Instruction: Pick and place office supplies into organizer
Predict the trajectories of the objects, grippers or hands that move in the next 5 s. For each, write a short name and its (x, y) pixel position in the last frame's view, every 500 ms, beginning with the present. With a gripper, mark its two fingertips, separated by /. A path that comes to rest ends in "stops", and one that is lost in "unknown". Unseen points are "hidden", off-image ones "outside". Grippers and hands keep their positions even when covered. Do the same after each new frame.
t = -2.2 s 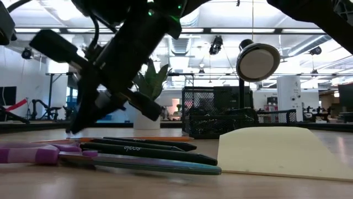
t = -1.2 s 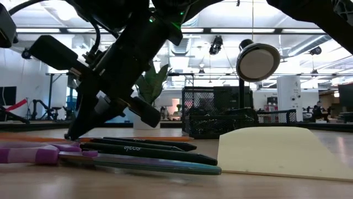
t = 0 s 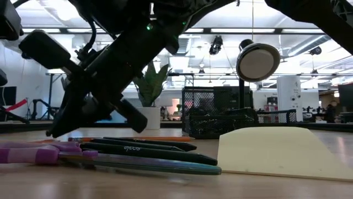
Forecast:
orange pencil: (25, 143) (28, 143) (30, 143) (30, 144) (30, 144) (31, 137) (31, 139) (30, 144) stops
robot's right gripper: (50, 133)/(50, 133) (53, 142)/(53, 142) (61, 135)/(61, 135) (91, 137)/(91, 137) (73, 128)/(73, 128) (75, 137)/(75, 138) (79, 143)/(79, 143) (67, 130)/(68, 131) (68, 127)/(72, 126) (72, 129)/(74, 128) (70, 137)/(72, 136)

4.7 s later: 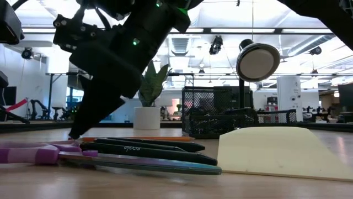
orange pencil: (30, 144) (33, 143) (33, 143) (31, 142) (29, 141) (26, 140) (24, 139) (23, 138) hidden hidden hidden
robot's right gripper: (72, 133)/(74, 132) (74, 143)/(76, 141) (74, 149)/(75, 148) (74, 152)/(74, 152) (78, 158)/(78, 158) (73, 156)/(73, 156) (73, 156)/(73, 156) (72, 152)/(72, 152) (102, 38)/(106, 35) outside outside

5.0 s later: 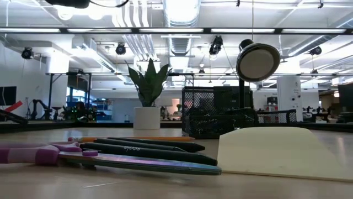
orange pencil: hidden hidden hidden hidden hidden (163, 3) (177, 21) (190, 51) (186, 74) (192, 91) (196, 97)
robot's left gripper: outside outside outside outside outside outside outside (185, 25)/(185, 25) (185, 42)/(185, 42) (184, 28)/(185, 31) outside

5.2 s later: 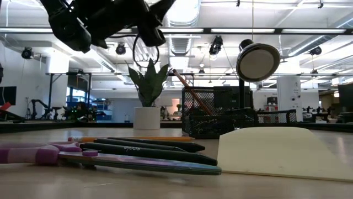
orange pencil: (131, 139) (131, 139) (131, 139) (131, 139) (131, 139) (131, 139) (131, 139) (131, 139) (131, 139) (131, 139) (123, 139)
robot's left gripper: outside (156, 24)/(155, 1) (110, 35)/(110, 17) (103, 41)/(100, 21) (84, 5)/outside (63, 2)/outside (40, 55)/(16, 27) (37, 93)/(16, 80) (34, 123)/(24, 114) (45, 111)/(38, 97) (45, 118)/(38, 106)
robot's right gripper: outside outside outside outside outside outside outside (207, 64)/(207, 64) (167, 113)/(167, 113) (193, 129)/(193, 130) (195, 133)/(195, 133)

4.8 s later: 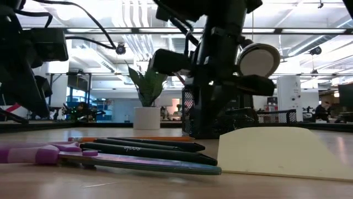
orange pencil: (131, 139) (112, 139) (96, 139) (96, 139) (96, 139) (96, 139) (97, 139) (103, 137) (105, 137) (101, 137) (97, 137)
robot's left gripper: (45, 115)/(38, 102) (50, 119)/(43, 106) (52, 117)/(45, 102) (51, 118)/(44, 103) (51, 118)/(43, 103) (51, 117)/(43, 102) (34, 126)/(20, 112) (32, 127)/(18, 113) (36, 111)/(21, 93) (39, 94)/(22, 81) (31, 105)/(9, 96)
robot's right gripper: (201, 131)/(201, 131) (186, 137)/(186, 137) (188, 137)/(188, 137) (132, 123)/(132, 123) (159, 101)/(159, 101) (130, 96)/(130, 96) (149, 121)/(149, 121) (157, 139)/(157, 138) (157, 144)/(157, 144) (153, 145)/(153, 145) (153, 154)/(153, 154)

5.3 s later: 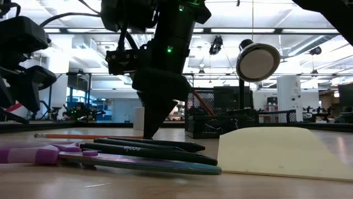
orange pencil: (93, 137) (92, 137) (91, 137) (85, 132) (69, 109) hidden (159, 6) hidden hidden hidden (145, 5)
black pen: (156, 144) (156, 144) (156, 144) (158, 144) (167, 145) stops
black pen: (140, 146) (140, 146) (140, 146) (138, 146) (131, 147) stops
robot's left gripper: (34, 109)/(9, 105) (53, 134)/(35, 137) (37, 152)/(27, 154) (21, 157)/(21, 158) (9, 94)/(9, 94) outside outside outside outside outside outside
robot's right gripper: (151, 154)/(151, 154) (150, 154)/(150, 154) (149, 154)/(149, 154) (145, 148)/(145, 148) (142, 43)/(142, 43) outside outside outside stops

